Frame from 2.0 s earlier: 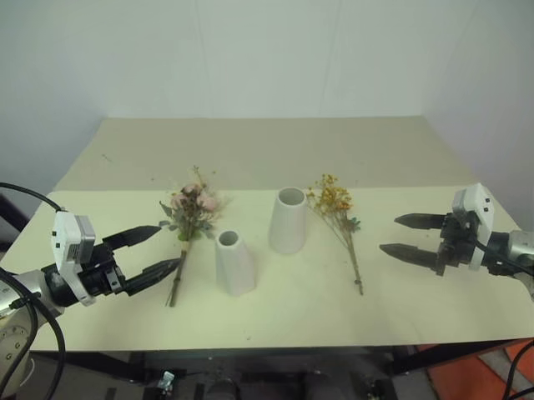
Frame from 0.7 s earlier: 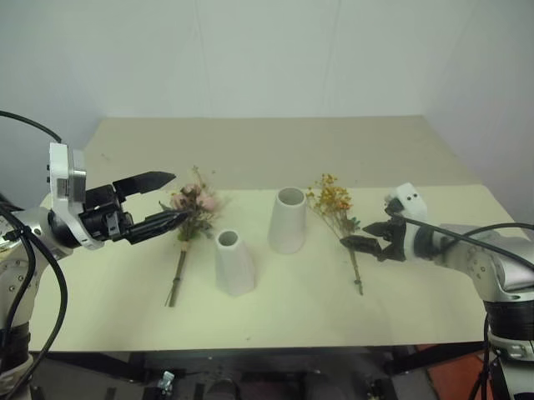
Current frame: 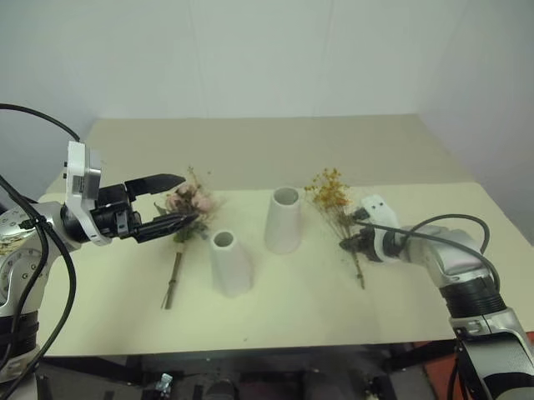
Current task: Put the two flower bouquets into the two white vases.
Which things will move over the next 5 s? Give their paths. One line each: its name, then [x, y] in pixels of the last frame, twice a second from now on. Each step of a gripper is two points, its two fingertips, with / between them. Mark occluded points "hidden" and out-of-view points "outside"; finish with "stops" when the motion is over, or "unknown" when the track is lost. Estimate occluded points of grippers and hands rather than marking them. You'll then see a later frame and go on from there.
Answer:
yellow flower bouquet: [336, 212] [368, 112] [295, 52] [268, 72] [265, 102] [265, 133] [286, 157] [281, 155] [284, 155] stops
left gripper: [185, 179]/[199, 216] [185, 177]/[198, 214] [190, 177]/[203, 212] [191, 181]/[204, 217] [190, 180]/[202, 217] [188, 179]/[200, 217] [188, 179]/[200, 217] [174, 206]/[195, 233] [160, 245]/[171, 248] [185, 241]/[192, 250] [183, 233]/[188, 238]
right gripper: [349, 238]/[340, 244] [369, 159]/[364, 162] [295, 109]/[290, 112] [277, 140]/[272, 143] [277, 154]/[268, 158] [285, 160]/[265, 168] [309, 153]/[283, 169] [323, 197]/[311, 225] [319, 188]/[308, 218] [312, 191]/[302, 222] [313, 194]/[303, 225]

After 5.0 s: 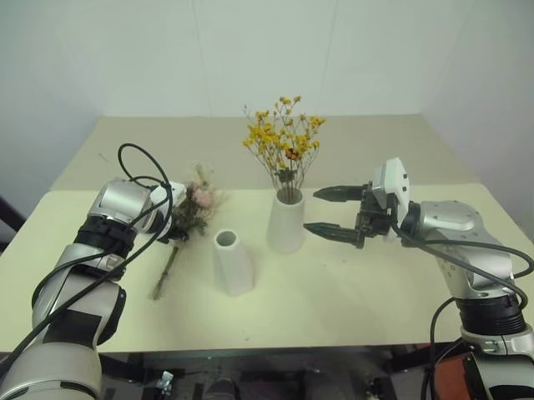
pink rose bouquet: [188, 218] [179, 200] [171, 48] [174, 35] [190, 52] [206, 68] [210, 69] [211, 65] [207, 65] [212, 75] [213, 83]
left gripper: [183, 233]/[188, 238] [173, 219]/[176, 223] [183, 107]/[187, 112] [194, 79]/[198, 83] [209, 104]/[213, 108] [224, 129]/[228, 133] [227, 132]/[231, 136] [228, 127]/[232, 132] [227, 128]/[231, 132] [229, 139]/[233, 143] [226, 145]/[229, 150]
right gripper: [313, 194]/[303, 225] [317, 192]/[307, 223] [323, 193]/[311, 222] [325, 191]/[313, 221] [323, 190]/[311, 221] [321, 190]/[310, 221] [320, 190]/[309, 220] stops

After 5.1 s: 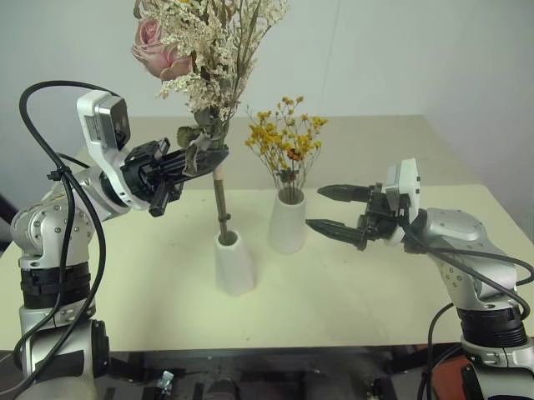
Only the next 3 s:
pink rose bouquet: [214, 85] [218, 97] [222, 111] [227, 128] [234, 150] [242, 176] [239, 175]
left gripper: [225, 147]/[229, 152] [227, 158]/[231, 162] [230, 170]/[234, 174] [231, 177]/[235, 189] [225, 179]/[232, 207] [203, 194]/[217, 225] [175, 218]/[189, 248]

